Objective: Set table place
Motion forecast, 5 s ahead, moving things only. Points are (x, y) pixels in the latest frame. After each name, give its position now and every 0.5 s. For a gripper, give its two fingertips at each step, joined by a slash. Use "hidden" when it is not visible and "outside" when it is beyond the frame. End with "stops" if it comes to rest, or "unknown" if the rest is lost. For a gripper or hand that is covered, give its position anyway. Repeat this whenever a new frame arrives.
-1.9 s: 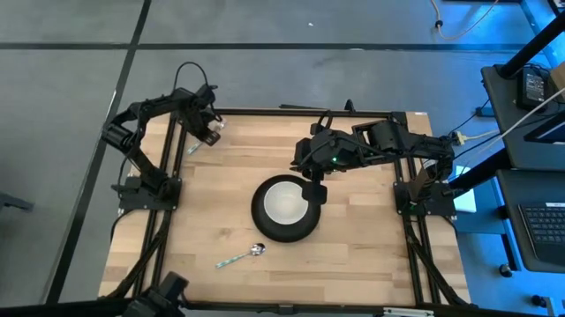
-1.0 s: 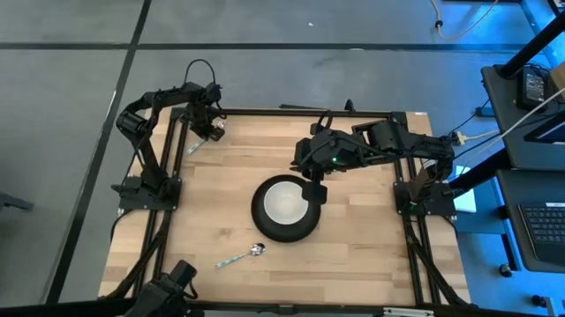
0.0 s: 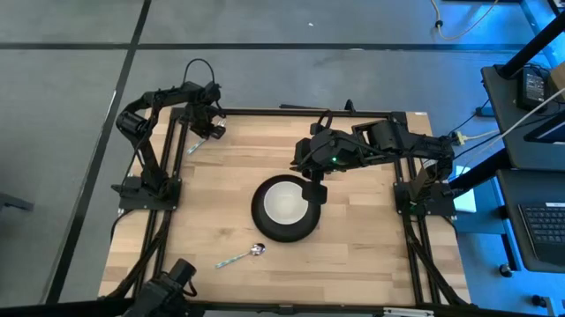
robot's left gripper: (204, 139)/(208, 140) (206, 137)/(209, 138) (206, 137)/(209, 138) (207, 140)/(209, 140) (205, 137)/(205, 137) (203, 130)/(203, 130) (201, 133)/(204, 134) (201, 133)/(205, 135) (203, 135)/(206, 137) (202, 136)/(206, 137) (204, 141)/(208, 142)

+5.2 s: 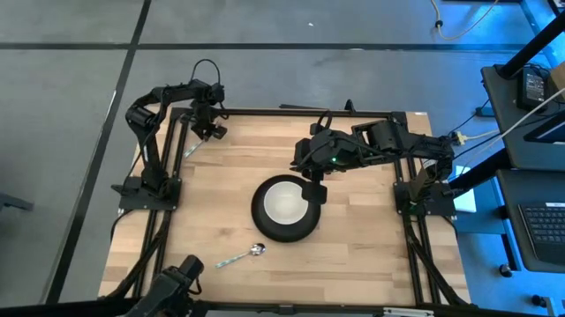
fork with patterned handle: (203, 140) (204, 139) (204, 138) (204, 139) (205, 141) (206, 140) (205, 136) (208, 144) (214, 172) (229, 207) (235, 206)
robot's left gripper: (204, 140)/(207, 141) (200, 136)/(203, 138) (203, 137)/(207, 139) (203, 137)/(206, 139) (206, 142)/(209, 143) (206, 142)/(207, 142) (210, 134)/(210, 134) (208, 140)/(209, 141) (213, 171)/(214, 171) (231, 208)/(231, 208) (242, 201)/(242, 201)

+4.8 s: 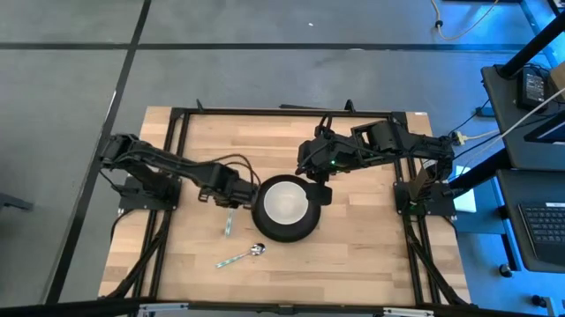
robot's left gripper: (233, 204)/(234, 204) (239, 203)/(240, 203) (240, 204)/(241, 204) (240, 209)/(241, 209) (241, 206)/(241, 206) (241, 208)/(244, 208) (241, 208)/(244, 208) (243, 207)/(245, 207) (246, 204)/(248, 203) (246, 184)/(248, 185) (234, 135)/(235, 137)
robot's right gripper: (299, 171)/(299, 168) (299, 171)/(299, 168) (299, 171)/(299, 168) (299, 171)/(299, 168) (299, 171)/(299, 168) (299, 172)/(299, 169) (299, 172)/(299, 169) (299, 172)/(299, 169) (299, 172)/(299, 169) (294, 186)/(294, 182) (254, 215)/(253, 212)

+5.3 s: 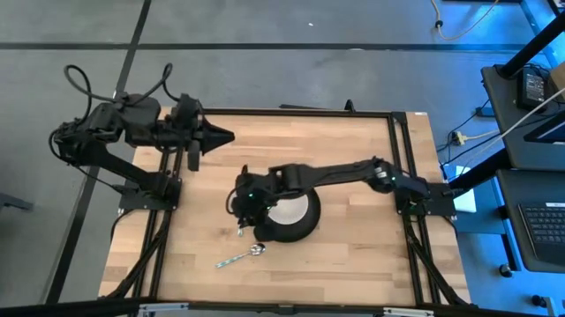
robot's left gripper: (232, 134)/(232, 137) (231, 134)/(232, 136) (237, 133)/(238, 135) (242, 136)/(243, 138) (242, 138)/(243, 140) (219, 163)/(221, 164) (205, 192)/(206, 194) (215, 239)/(216, 242) (222, 246)/(224, 249) (223, 251)/(224, 255) (230, 257)/(231, 261)
robot's right gripper: (241, 229)/(240, 226) (236, 258)/(234, 255) (233, 260)/(232, 257) (229, 262)/(228, 259) (234, 263)/(233, 260) (237, 249)/(236, 246) (267, 234)/(266, 230) (295, 241)/(294, 237) stops

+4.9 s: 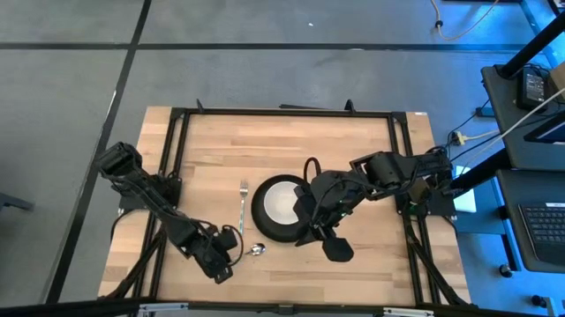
spoon with patterned handle: (243, 255) (243, 255) (243, 255) (243, 255) (243, 255) (242, 256) (244, 258) (255, 259) (263, 245) (272, 231) (280, 217)
robot's left gripper: (229, 258)/(230, 262) (230, 256)/(231, 260) (230, 256)/(231, 260) (230, 257)/(231, 261) (230, 259)/(231, 263) (231, 260)/(232, 264) (231, 261)/(231, 262) (243, 266)/(244, 267) (253, 255)/(253, 256) (270, 226)/(270, 226) (269, 225)/(269, 225)
robot's right gripper: (297, 245)/(295, 241) (295, 242)/(294, 239) (295, 242)/(294, 239) (295, 242)/(294, 238) (295, 242)/(294, 239) (295, 242)/(294, 239) (295, 241)/(293, 238) (294, 239)/(292, 235) (297, 237)/(295, 234) (332, 225)/(329, 221) (350, 229)/(347, 225)

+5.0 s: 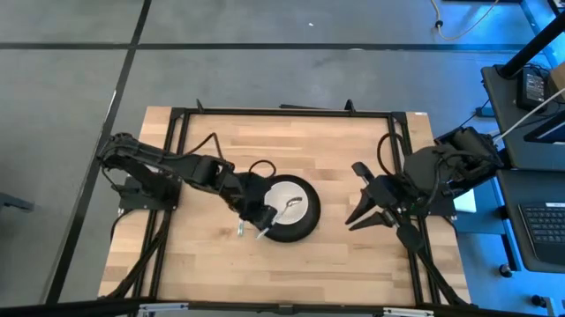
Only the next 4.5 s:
spoon with patterned handle: (280, 217) (268, 213) (261, 204) (259, 197) (256, 201) (260, 200) (267, 199) stops
robot's left gripper: (269, 225)/(269, 225) (256, 222)/(256, 222) (252, 203)/(253, 203) (253, 195)/(254, 195) (248, 202)/(249, 201) (254, 201)/(254, 201) (260, 201)/(261, 200) (258, 202)/(260, 201) (259, 202)/(261, 201) (262, 195)/(264, 194)
robot's right gripper: (350, 229)/(347, 225) (354, 235)/(351, 231) (348, 225)/(346, 221) (340, 209)/(339, 204) (338, 204)/(337, 199) stops

